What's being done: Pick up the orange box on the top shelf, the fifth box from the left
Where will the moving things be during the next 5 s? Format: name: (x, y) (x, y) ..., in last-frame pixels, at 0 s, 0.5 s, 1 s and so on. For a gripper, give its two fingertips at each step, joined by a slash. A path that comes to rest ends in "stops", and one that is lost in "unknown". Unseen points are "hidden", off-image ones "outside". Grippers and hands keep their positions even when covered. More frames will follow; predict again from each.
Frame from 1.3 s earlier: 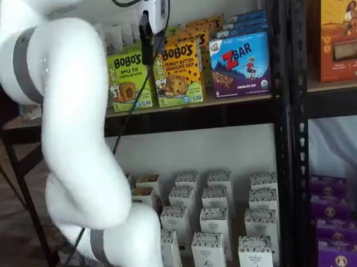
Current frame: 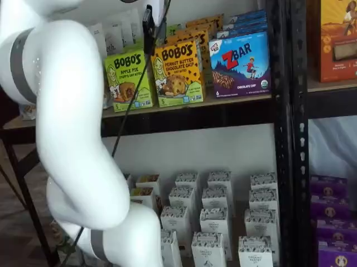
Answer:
gripper: (150, 52)/(160, 37) (161, 50)/(170, 35) (170, 53)/(178, 37) (172, 57)/(180, 41) (174, 61)/(181, 47) (176, 66)/(183, 52) (176, 67)/(183, 53) (177, 66)/(182, 56) (177, 65)/(181, 56) stops

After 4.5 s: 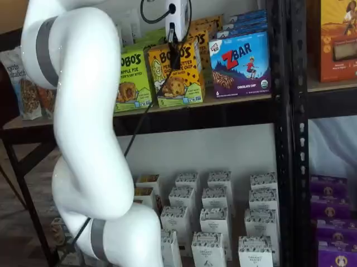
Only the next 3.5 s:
orange Bobo's peanut butter chocolate chip box: (176, 73) (176, 72) (174, 72) (170, 73) (166, 76) (163, 79) (161, 83) (162, 88)
gripper: (176, 65)/(180, 56) (176, 63)/(179, 58) (176, 63)/(178, 59) (171, 61)/(174, 57) (165, 61)/(167, 57) (160, 65)/(163, 61) (160, 70)/(163, 66) (161, 75)/(164, 71)

